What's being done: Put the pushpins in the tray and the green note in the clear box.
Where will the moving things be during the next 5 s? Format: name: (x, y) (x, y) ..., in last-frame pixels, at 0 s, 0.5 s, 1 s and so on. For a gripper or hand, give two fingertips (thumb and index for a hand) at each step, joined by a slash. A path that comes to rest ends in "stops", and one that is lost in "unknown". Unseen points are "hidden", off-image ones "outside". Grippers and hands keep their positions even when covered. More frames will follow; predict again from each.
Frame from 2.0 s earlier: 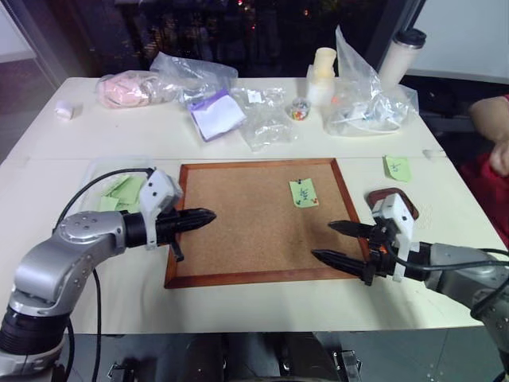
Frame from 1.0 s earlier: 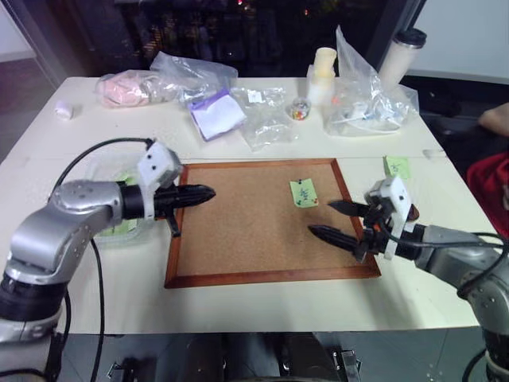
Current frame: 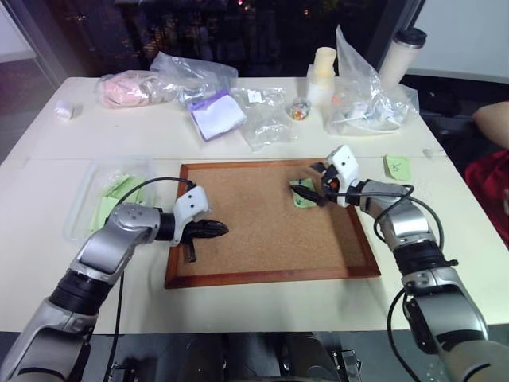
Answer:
dark blue pushpin: (299, 181) (300, 179) (315, 179) (350, 189) (386, 200) hidden (382, 213) (382, 213) hidden (382, 213) (382, 213)
red pushpin: hidden hidden hidden hidden (315, 198) (315, 198) (315, 198) (318, 192) (346, 175) (396, 182) hidden
right gripper: (290, 186)/(309, 166) (296, 181)/(300, 177) (312, 179)/(317, 176) (347, 188)/(359, 184) (383, 197)/(401, 193) (360, 186)/(392, 174) (302, 203)/(325, 188) (315, 191)/(318, 189) (343, 173)/(346, 171) (392, 185)/(396, 183) (388, 193)/(407, 192)

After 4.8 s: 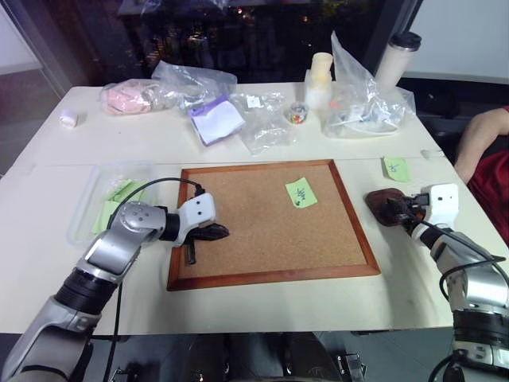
green paper note: (301, 193) (301, 193) (301, 193) (301, 193) (301, 193) (301, 193) (301, 193) (305, 171) (308, 154) (302, 149) (296, 152)
left gripper: (230, 232)/(227, 234) (229, 232)/(227, 234) (230, 232)/(227, 234) (230, 232)/(227, 234) (230, 232)/(227, 234) (229, 233)/(227, 234) (229, 233)/(227, 235) (229, 233)/(227, 235) (241, 182)/(230, 174) (275, 144)/(264, 138) (298, 142)/(292, 142)
right gripper: (387, 200)/(394, 197) (391, 183)/(425, 185) (308, 198)/(335, 185) (307, 185)/(336, 172) (312, 195)/(338, 181) (301, 204)/(319, 192) (290, 206)/(297, 200) (296, 181)/(298, 179) (299, 166)/(302, 164) (293, 164)/(296, 161) (288, 165)/(290, 162)
human hand: outside outside outside outside (479, 191)/(468, 195) (479, 191)/(470, 196) (480, 191)/(471, 198) (479, 203)/(489, 219) (477, 197)/(485, 212) (478, 196)/(484, 209) (483, 198)/(486, 212)

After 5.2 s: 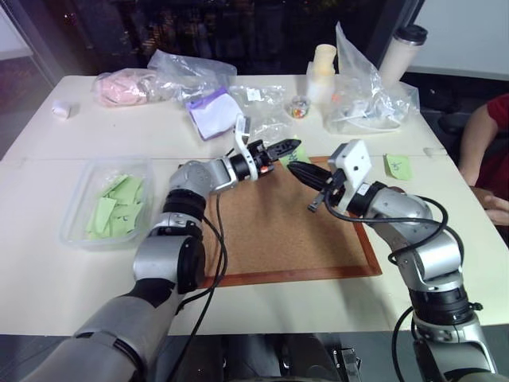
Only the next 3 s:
green paper note: (294, 155) (285, 169) (317, 171) (301, 179) (279, 168) (214, 142) (127, 193)
left gripper: (301, 142)/(297, 142) (294, 153)/(290, 154) (342, 162)/(340, 158) (324, 175)/(322, 170) (299, 161)/(297, 157) (218, 126)/(216, 122) (106, 174)/(100, 174)
right gripper: (287, 166)/(289, 163) (311, 140)/(314, 137) (401, 186)/(404, 184) (393, 198)/(403, 196) (378, 184)/(409, 179) (320, 177)/(344, 158) (268, 228)/(278, 196)
human hand: (485, 199)/(486, 213) (480, 200)/(487, 214) (499, 192)/(487, 205) (490, 196)/(482, 205) (488, 196)/(481, 204) (495, 197)/(484, 207) (502, 198)/(484, 208)

